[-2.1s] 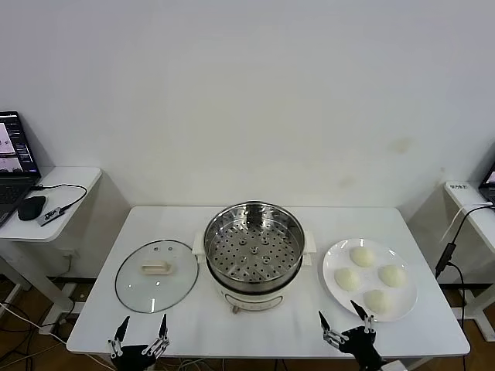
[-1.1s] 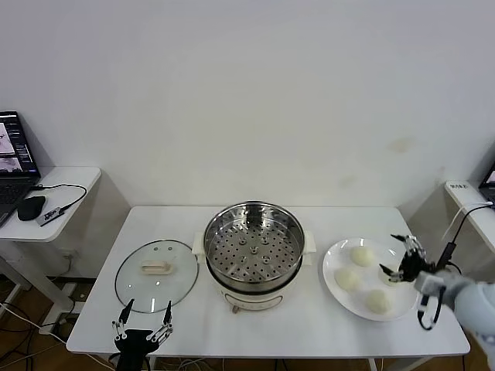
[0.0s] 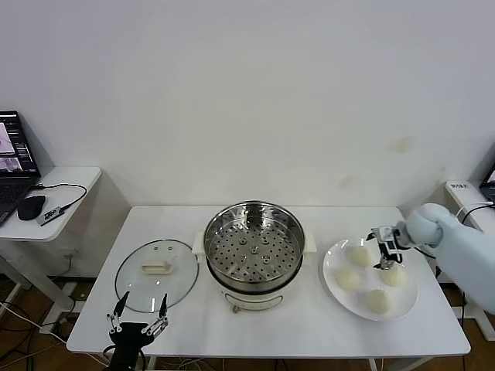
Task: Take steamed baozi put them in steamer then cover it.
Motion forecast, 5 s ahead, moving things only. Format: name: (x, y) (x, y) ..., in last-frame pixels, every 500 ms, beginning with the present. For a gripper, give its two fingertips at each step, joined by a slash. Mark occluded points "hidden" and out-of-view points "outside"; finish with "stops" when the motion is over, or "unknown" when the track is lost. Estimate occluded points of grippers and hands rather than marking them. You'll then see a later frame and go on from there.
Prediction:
white baozi: (362, 256) (362, 256) (365, 252) (368, 247) (340, 226) (290, 196) (252, 209) (245, 221) (249, 226) stops
robot's left gripper: (131, 290)/(167, 293) (127, 290)/(164, 293) (128, 290)/(164, 293) (128, 290)/(165, 293) (131, 287)/(168, 291) (128, 283)/(164, 286) (127, 282)/(164, 285) (128, 281)/(164, 284) (128, 281)/(165, 284) (128, 282)/(165, 285) (127, 277)/(164, 280)
robot's right gripper: (367, 242)/(373, 267) (359, 242)/(364, 266) (361, 248)/(365, 264) (365, 245)/(368, 259) (353, 211)/(357, 226) (288, 183)/(294, 199) (241, 206)/(252, 219) (240, 219)/(254, 228) (242, 224)/(260, 232) (244, 215)/(269, 230) (293, 202)/(311, 228)

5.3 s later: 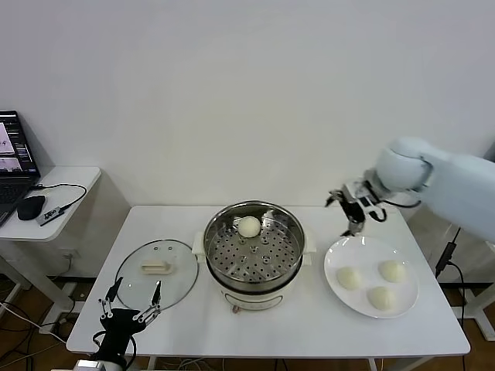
white baozi: (350, 277) (350, 277) (350, 277) (350, 276) (353, 268) (356, 260) (337, 230) (283, 211) (242, 231) (226, 244) (225, 245)
robot's right gripper: (331, 210)/(343, 239) (354, 245)/(363, 273) (352, 261)/(360, 288) (346, 266)/(353, 290) (346, 270)/(351, 288) (353, 262)/(358, 280) (339, 220)/(344, 240) (279, 201)/(284, 222) (234, 228)/(238, 248) (225, 238)/(229, 258) (224, 233)/(229, 259)

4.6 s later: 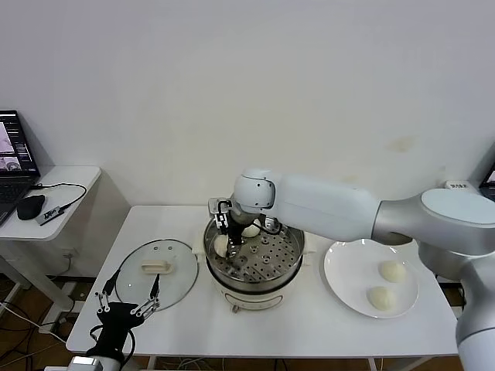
white baozi: (381, 298) (381, 298) (381, 298) (381, 298) (381, 298) (381, 298) (382, 296) (383, 294) (383, 285) (371, 247) (329, 209)
robot's right gripper: (224, 238)/(227, 258) (225, 231)/(231, 258) (258, 216)/(270, 243) (324, 225)/(337, 254) (370, 259)/(381, 289) (379, 278)/(390, 307) (380, 286)/(389, 313) (380, 290)/(386, 309) (383, 281)/(388, 299) (373, 240)/(377, 258) (326, 195)/(332, 214)

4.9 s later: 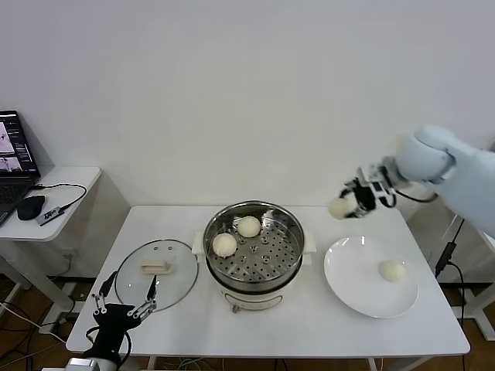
white baozi: (341, 207) (278, 216) (253, 246) (252, 266) stops
white baozi: (393, 271) (393, 271) (393, 271) (393, 271) (393, 271) (393, 271) (393, 271) (393, 271) (393, 271) (393, 271) (389, 261)
robot's left gripper: (119, 269)/(157, 274) (109, 270)/(149, 274) (104, 273)/(144, 276) (104, 273)/(144, 276) (105, 274)/(145, 276) (106, 271)/(146, 275) (110, 269)/(149, 273) (115, 271)/(154, 276) (115, 275)/(154, 280) stops
robot's right gripper: (340, 200)/(345, 219) (276, 209)/(286, 226) (247, 240)/(262, 253) (244, 261)/(263, 271) (240, 264)/(265, 276) (246, 239)/(273, 258) (300, 214)/(317, 241) (359, 231)/(368, 260) (390, 248)/(397, 276) (396, 256)/(401, 282) (391, 260)/(395, 282)

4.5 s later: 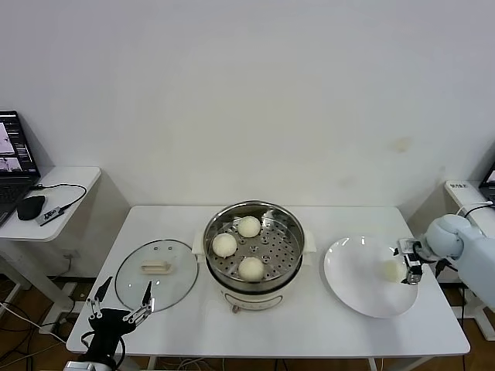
white baozi: (393, 271) (389, 261) (385, 250) (381, 240) (326, 210) (285, 220) (274, 236) (272, 241) stops
robot's right gripper: (396, 256)/(401, 282) (391, 260)/(395, 282) (388, 260)/(392, 277) (381, 234)/(384, 252) (329, 197)/(332, 216) (284, 211)/(286, 230) (276, 229)/(277, 248) (274, 234)/(275, 253) (275, 221)/(276, 249) (277, 204)/(271, 233) (290, 187)/(270, 212)

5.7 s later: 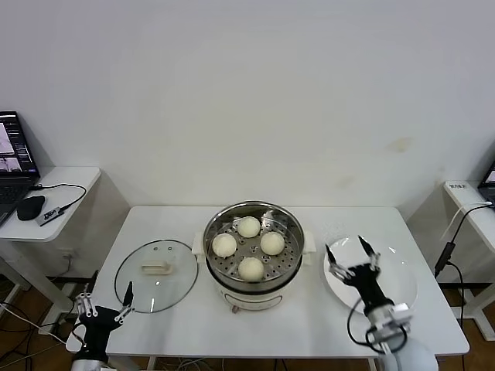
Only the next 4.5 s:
glass lid with cream handle: (157, 276) (157, 276) (157, 276) (157, 276) (157, 276) (156, 276) (154, 275) (143, 272) (128, 269) (140, 258)
robot's left gripper: (98, 269)/(133, 279) (134, 270)/(146, 288) (143, 259)/(148, 278) (149, 249)/(153, 268) (152, 243)/(156, 261) (152, 242)/(155, 256) (153, 250)/(155, 253) (148, 250)/(149, 251) (125, 242)/(126, 244) (126, 225)/(127, 227)
robot's right gripper: (357, 234)/(326, 241) (395, 270)/(362, 272) (403, 283)/(368, 283) (405, 289)/(370, 289) (403, 292)/(368, 291) (398, 294)/(364, 294) (395, 295)/(361, 296) (393, 295)/(359, 296) (386, 293)/(353, 295) (381, 290)/(348, 295)

